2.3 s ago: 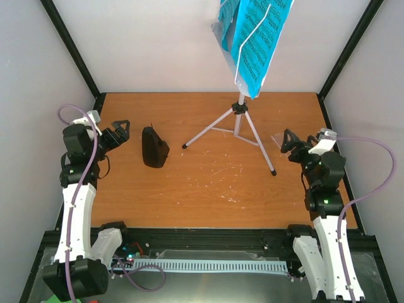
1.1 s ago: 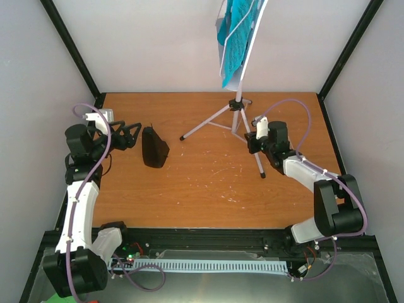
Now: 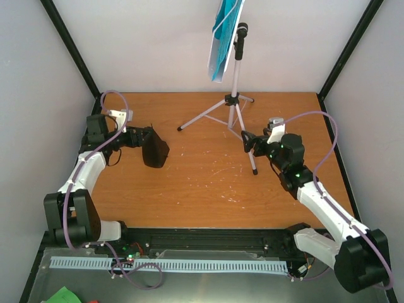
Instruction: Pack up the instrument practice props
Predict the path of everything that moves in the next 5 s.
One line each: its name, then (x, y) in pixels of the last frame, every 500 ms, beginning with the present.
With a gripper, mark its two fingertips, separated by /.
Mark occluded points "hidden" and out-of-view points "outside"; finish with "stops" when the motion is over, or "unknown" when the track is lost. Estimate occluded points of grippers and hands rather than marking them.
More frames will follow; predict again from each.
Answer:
black metronome: (154, 148) (157, 149) (164, 152) (208, 187) (209, 187) (209, 187) (209, 187) (209, 191) (211, 200) stops
robot's left gripper: (141, 130)/(153, 132) (149, 129)/(160, 132) (155, 130)/(163, 134) (208, 163)/(210, 173) (199, 155)/(207, 175) (203, 208)/(207, 214) (210, 213)/(216, 218) (195, 198)/(203, 200) (190, 192)/(198, 194) (186, 187)/(195, 189) (188, 202)/(197, 202)
robot's right gripper: (242, 132)/(263, 130) (244, 141)/(264, 138) (247, 146)/(268, 142) (237, 157)/(253, 149) (231, 165)/(242, 160) (224, 170)/(232, 170) (213, 164)/(219, 164) (210, 176)/(215, 175) (220, 190)/(227, 189) (227, 182)/(239, 180) (228, 196)/(237, 196)

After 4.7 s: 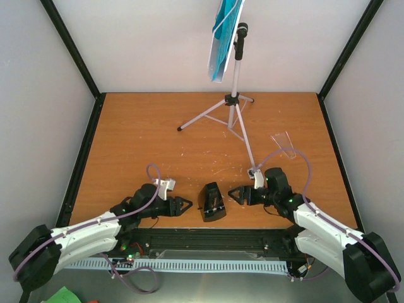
robot's left gripper: (183, 203)/(192, 203) (193, 202)/(201, 202) (210, 184)/(217, 184) (190, 164)/(204, 166) (147, 105)/(168, 110) (144, 125)/(167, 131) (143, 122)/(166, 128) (143, 122)/(167, 128) (146, 123)/(168, 129) (147, 123)/(169, 130) (159, 135)/(179, 140)
robot's right gripper: (229, 193)/(241, 192) (227, 198)/(236, 198) (228, 203)/(235, 203) (228, 195)/(240, 192) (220, 188)/(231, 172) (202, 200)/(215, 177) (202, 201)/(217, 181) (205, 200)/(220, 183) (203, 201)/(219, 182) (202, 200)/(219, 182) (204, 198)/(217, 184)

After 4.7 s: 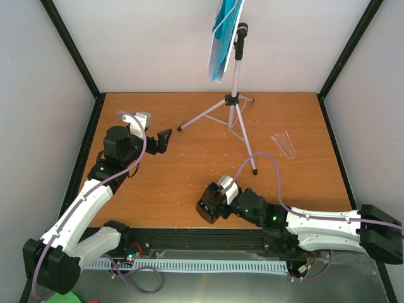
robot's left gripper: (149, 124)/(171, 131) (173, 146)/(190, 152) (204, 173)/(209, 180) (211, 174)/(214, 181) (212, 177)/(215, 183) (212, 178)/(215, 183) (213, 178)/(215, 184) (213, 178)/(215, 184) (213, 178)/(215, 185) (209, 174)/(214, 185) (193, 168)/(202, 179)
robot's right gripper: (203, 199)/(217, 183) (205, 197)/(218, 184) (207, 197)/(217, 185) (207, 197)/(217, 186) (208, 197)/(219, 186) (210, 198)/(221, 188) (210, 197)/(220, 187) (209, 195)/(221, 186) (210, 194)/(222, 184) (208, 196)/(226, 182) (216, 176)/(237, 164)

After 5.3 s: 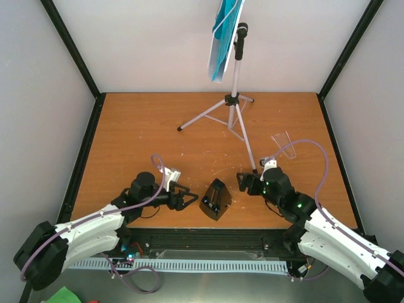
black metronome: (215, 200) (212, 198) (207, 194) (207, 194) (208, 190) (210, 181) (211, 174) stops
clear plastic metronome cover: (284, 145) (284, 145) (284, 145) (284, 145) (284, 145) (284, 145) (284, 145) (284, 145) (284, 145) (285, 142) (291, 130)
robot's left gripper: (190, 190)/(198, 197) (194, 199)/(202, 206) (190, 192)/(202, 203) (195, 197)/(205, 211) (196, 196)/(207, 205) (197, 183)/(209, 190) (184, 165)/(198, 174) (181, 171)/(192, 177) (182, 172)/(193, 178) (182, 173)/(193, 178) (181, 168)/(192, 174)
robot's right gripper: (237, 174)/(256, 175) (235, 205)/(247, 209) (221, 184)/(231, 187) (238, 161)/(257, 164) (264, 154)/(285, 163) (279, 151)/(296, 164) (287, 150)/(301, 158) (287, 144)/(297, 149) (286, 140)/(293, 143) (288, 143)/(289, 143) (296, 132)/(296, 133)

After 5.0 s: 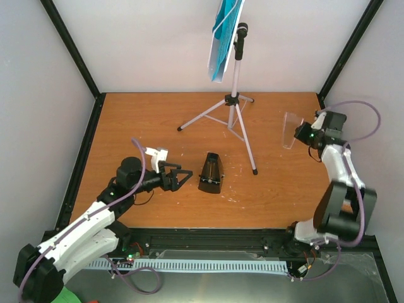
clear plastic metronome cover: (291, 129) (250, 158) (220, 196) (215, 210) (219, 217) (221, 221) (222, 221) (225, 209) (230, 186) (235, 164) (235, 160)
robot's left gripper: (180, 167)/(192, 173) (183, 140)/(194, 156) (205, 167)/(204, 180) (211, 200)/(209, 208) (212, 212)/(211, 217) (213, 219)/(212, 221) (213, 221)/(212, 222) (214, 220)/(214, 220) (223, 181)/(223, 182) (229, 166)/(229, 166) (229, 162)/(229, 162)
robot's right gripper: (296, 130)/(297, 131) (246, 154)/(246, 154) (218, 197)/(218, 197) (214, 209)/(215, 209) (216, 213)/(216, 213) (217, 215)/(217, 215) (217, 215)/(217, 214) (217, 201)/(227, 195) (240, 160)/(251, 155) (241, 157)/(247, 153) (237, 155)/(240, 151)

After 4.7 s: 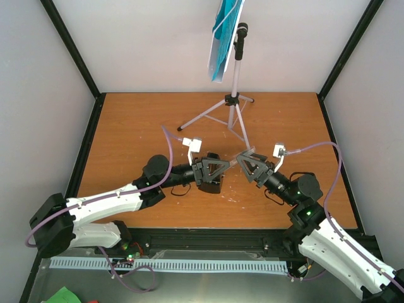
clear plastic metronome cover: (235, 161) (235, 159) (240, 160) (247, 164) (246, 171) (238, 181) (233, 177) (229, 172) (233, 170) (239, 174) (231, 174)
robot's left gripper: (229, 164)/(229, 164) (229, 162)/(229, 162) (229, 160)/(231, 163) (216, 155)/(224, 166) (195, 173)/(208, 181) (193, 183)/(204, 192) (197, 181)/(208, 192) (198, 181)/(209, 192) (204, 184)/(213, 195) (199, 177)/(205, 185) (179, 155)/(188, 165)
robot's right gripper: (238, 156)/(242, 152) (236, 154)/(239, 151) (240, 155)/(243, 152) (247, 159)/(254, 156) (245, 165)/(254, 163) (234, 177)/(245, 175) (227, 173)/(239, 171) (221, 169)/(233, 167) (231, 162)/(243, 160) (239, 166)/(251, 164) (225, 173)/(236, 169)

